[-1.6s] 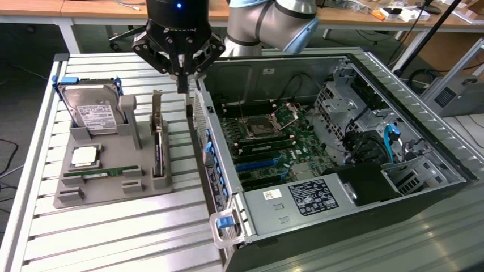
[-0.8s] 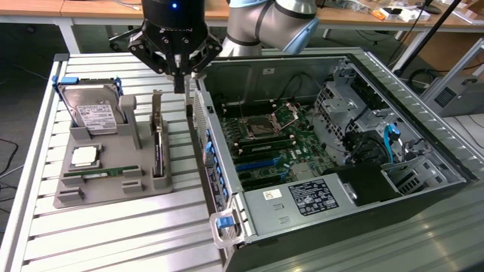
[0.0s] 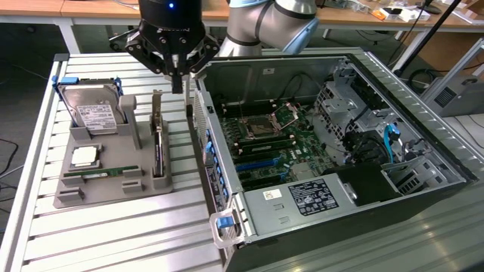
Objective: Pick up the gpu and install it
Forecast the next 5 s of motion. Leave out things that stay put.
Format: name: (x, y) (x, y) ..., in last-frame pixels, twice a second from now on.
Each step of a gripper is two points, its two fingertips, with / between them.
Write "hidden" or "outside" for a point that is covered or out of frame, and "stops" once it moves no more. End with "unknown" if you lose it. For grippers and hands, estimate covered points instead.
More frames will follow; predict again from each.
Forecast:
gripper: (189, 88)/(189, 88) (188, 88)/(187, 88) (187, 88)/(186, 88) (186, 88)/(185, 88) (185, 89)/(184, 89) (184, 89)/(183, 89) (183, 89)/(182, 89) (181, 89)/(181, 89) stops

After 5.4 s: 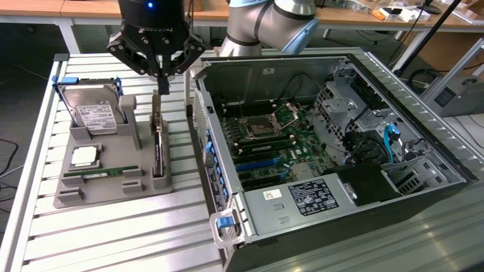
gripper: (177, 89)/(176, 89) (176, 89)/(175, 89) (175, 89)/(174, 89) (174, 89)/(173, 90) (172, 90)/(172, 90) (171, 90)/(171, 90) (170, 90)/(170, 90) (169, 90)/(169, 90) (168, 90)/(167, 90) stops

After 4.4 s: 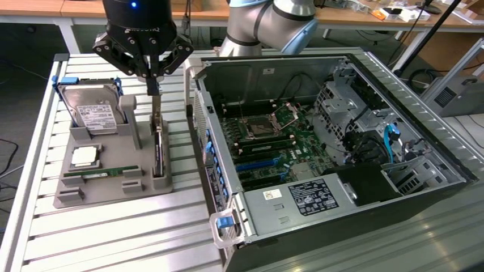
gripper: (167, 90)/(166, 90) (166, 90)/(165, 90) (164, 90)/(164, 90) (163, 90)/(162, 91) (159, 91)/(159, 91) (161, 91)/(158, 91) (171, 90)/(147, 91) (171, 91)/(148, 92) (171, 91)/(148, 93) stops

